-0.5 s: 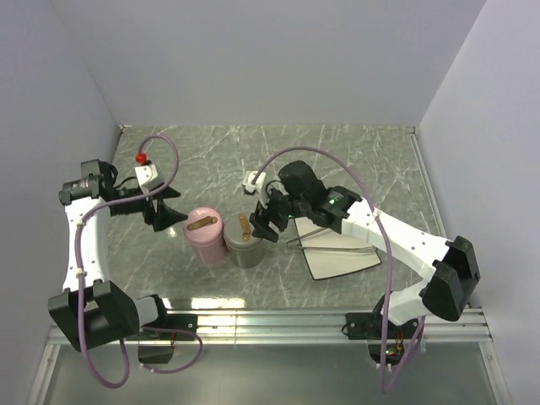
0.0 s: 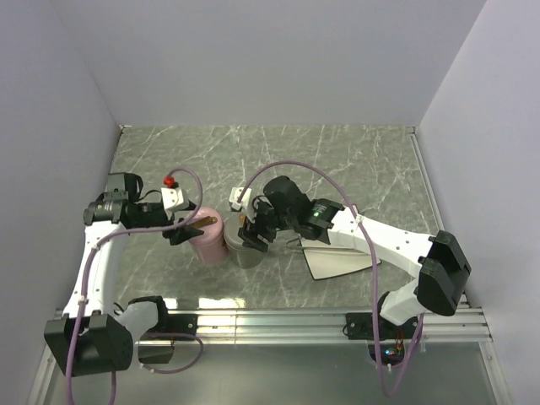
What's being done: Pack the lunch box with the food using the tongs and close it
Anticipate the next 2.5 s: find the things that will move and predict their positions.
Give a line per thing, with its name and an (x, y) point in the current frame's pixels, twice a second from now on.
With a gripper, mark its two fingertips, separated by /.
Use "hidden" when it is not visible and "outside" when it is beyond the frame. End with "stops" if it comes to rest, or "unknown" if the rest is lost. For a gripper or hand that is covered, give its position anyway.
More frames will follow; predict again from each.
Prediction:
robot's left gripper: (198, 208)/(203, 231) (198, 212)/(204, 232) (200, 213)/(205, 232) (195, 192)/(205, 216) (177, 143)/(199, 155) (169, 159)/(194, 161)
robot's right gripper: (243, 244)/(249, 221) (241, 244)/(246, 222) (242, 244)/(247, 221) (242, 238)/(249, 213) (285, 175)/(306, 156) (342, 183)/(368, 180)

